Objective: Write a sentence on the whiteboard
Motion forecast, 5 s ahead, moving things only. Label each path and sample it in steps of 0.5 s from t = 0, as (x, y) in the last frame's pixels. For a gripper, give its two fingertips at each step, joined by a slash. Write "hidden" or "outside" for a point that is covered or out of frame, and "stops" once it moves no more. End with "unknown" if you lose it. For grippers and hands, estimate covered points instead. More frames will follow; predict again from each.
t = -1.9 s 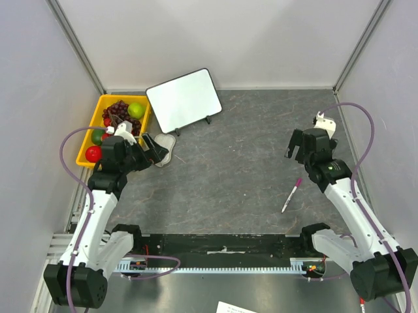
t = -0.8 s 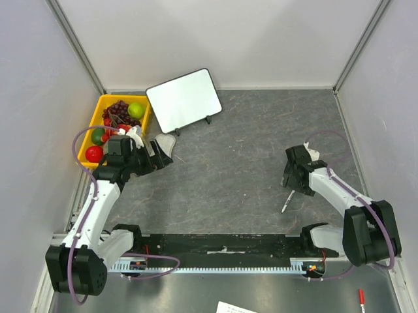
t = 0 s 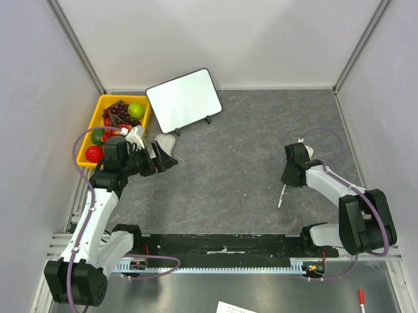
white marker with magenta cap: (284, 190) (275, 166) (254, 157) (249, 153) (247, 148) (220, 135) (212, 143) (213, 154) (214, 159) (215, 164) (216, 167)
robot's left gripper: (161, 166)/(176, 162) (176, 164)/(186, 163) (221, 170)/(229, 173) (243, 170)/(249, 172) (248, 171)/(248, 171) (219, 154)/(219, 154) (209, 171)/(209, 171) (208, 183)/(208, 183) (208, 189)/(208, 189) (207, 192)/(207, 192) (207, 192)/(207, 193)
robot's right gripper: (286, 183)/(286, 183) (279, 158)/(280, 158) (253, 147)/(254, 147) (249, 144)/(249, 144) (242, 142)/(257, 146) (240, 149)/(256, 150) (225, 154)/(234, 150) (216, 161)/(217, 155) (211, 166)/(211, 162) (210, 168)/(210, 168) (212, 170)/(212, 169)

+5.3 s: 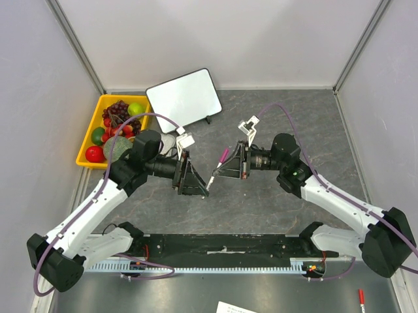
white marker with magenta cap: (217, 170) (225, 175) (237, 176) (246, 177) (251, 177) stops
small black-framed whiteboard: (184, 100) (184, 100) (184, 100) (184, 100) (184, 100) (185, 101) (192, 107) (207, 125) (212, 146) (214, 162) (215, 164)
robot's left gripper: (206, 185)/(209, 193) (193, 166)/(208, 171) (177, 145)/(196, 142) (177, 130)/(192, 127) (172, 135)/(183, 133) (177, 134)/(179, 133) (180, 139)/(182, 139) (194, 159)/(196, 159) (198, 181)/(201, 181) (199, 200)/(201, 200) (199, 205)/(208, 205)
robot's right gripper: (214, 173)/(214, 172) (222, 175)/(223, 175) (235, 176)/(236, 175) (245, 176)/(246, 175) (249, 177)/(250, 176) (250, 177)/(251, 176) (250, 177)/(252, 176) (251, 177)/(252, 177) (251, 174)/(252, 173) stops

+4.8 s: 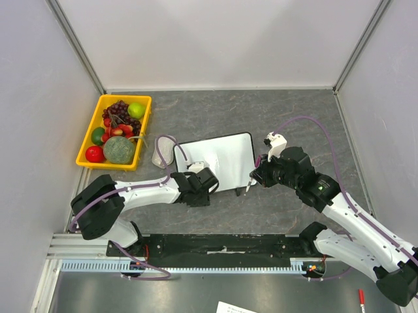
white marker with magenta cap: (253, 175) (253, 175) (253, 176) (253, 181) (249, 170) (245, 164) (244, 164) (241, 151) (238, 139) (239, 135) (239, 134)
robot's left gripper: (198, 204)/(207, 203) (200, 206)/(209, 205) (187, 213)/(204, 212) (188, 208)/(205, 209) (181, 203)/(198, 204) (177, 192)/(197, 193) (173, 168)/(191, 165) (171, 169)/(183, 164) (173, 168)/(185, 163) (171, 173)/(184, 167) (173, 169)/(184, 165)
robot's right gripper: (252, 174)/(253, 173) (252, 174)/(253, 173) (251, 171)/(252, 171) (250, 181)/(251, 180) (248, 168)/(249, 167) (243, 164)/(244, 163) (242, 163)/(244, 162) (238, 153)/(239, 152) (236, 137)/(237, 136) (237, 134)/(238, 134) (238, 133)/(239, 133)

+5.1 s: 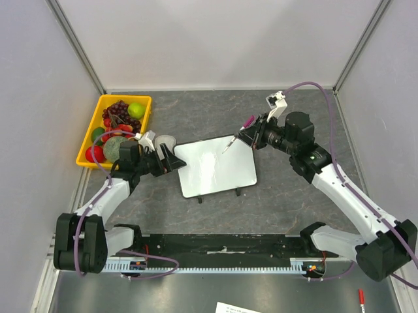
white marker with magenta cap: (238, 134) (236, 135) (236, 135) (236, 134) (238, 134) (239, 136) (241, 139) (243, 141) stops
small black-framed whiteboard: (215, 165) (215, 165) (216, 166) (217, 167) (216, 168) (216, 168) (216, 168) (216, 168) (216, 168) (217, 167) (222, 173)
robot's left gripper: (173, 168)/(185, 163) (181, 164)/(189, 163) (188, 168)/(189, 168) (192, 172)/(192, 172) (187, 177)/(190, 177) (176, 175)/(184, 173) (183, 195)/(196, 193) (199, 211)/(212, 211) (202, 210)/(212, 209) (208, 206)/(209, 206) (205, 210)/(207, 210)
robot's right gripper: (237, 134)/(238, 133) (234, 134)/(235, 134) (235, 134)/(236, 134) (235, 133)/(236, 133) (236, 133)/(237, 133) (239, 135)/(240, 134) (240, 138)/(241, 138) (242, 141)/(243, 140) stops

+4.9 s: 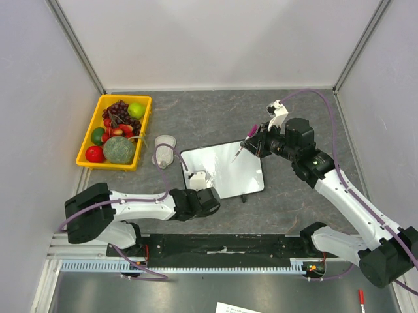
white marker with magenta cap: (245, 143) (244, 143) (246, 144) (246, 145) (249, 147) (251, 149) (253, 157) (258, 168) (257, 171) (248, 173) (228, 175)
small black-framed whiteboard: (222, 171) (225, 188) (228, 192) stops
robot's left gripper: (206, 208)/(207, 208) (207, 225)/(208, 225) (204, 232)/(217, 234) (207, 226)/(227, 230) (214, 189)/(234, 193) (184, 151)/(202, 150) (175, 175)/(189, 172) (180, 185)/(191, 182) (179, 181)/(191, 180) (180, 184)/(191, 182) (185, 188)/(193, 188)
robot's right gripper: (243, 143)/(244, 143) (243, 143)/(244, 143) (243, 144)/(245, 144) (245, 145)/(246, 145) (247, 146)/(249, 146) (249, 147)/(250, 147) (251, 157)/(252, 156) (256, 167)/(257, 167) (255, 171)/(256, 171) (246, 173)/(247, 172) (226, 175)/(227, 174)

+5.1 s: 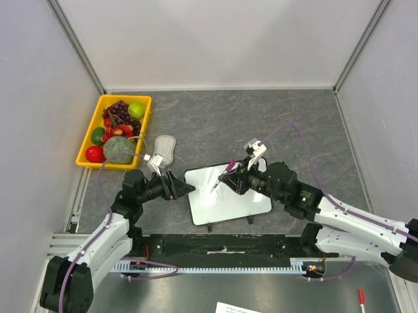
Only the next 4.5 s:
white marker with magenta cap: (223, 176) (216, 172) (213, 169) (215, 165) (219, 165) (219, 171) (218, 172) (220, 169) (217, 166) (217, 172)
robot's left gripper: (186, 187)/(194, 187) (192, 185)/(196, 187) (194, 188)/(194, 188) (195, 189)/(195, 189) (185, 182)/(192, 185) (177, 168)/(185, 175) (211, 184)/(213, 195) (216, 189)/(216, 189) (213, 183)/(213, 183) (210, 194)/(210, 194)
robot's right gripper: (220, 176)/(221, 175) (213, 172)/(215, 171) (211, 168)/(212, 167) (213, 164)/(214, 163) (216, 164)/(217, 163) (216, 172)/(217, 171) (214, 173)/(215, 172) (216, 172)/(217, 171) (222, 178)/(237, 162) (218, 186)/(223, 171)

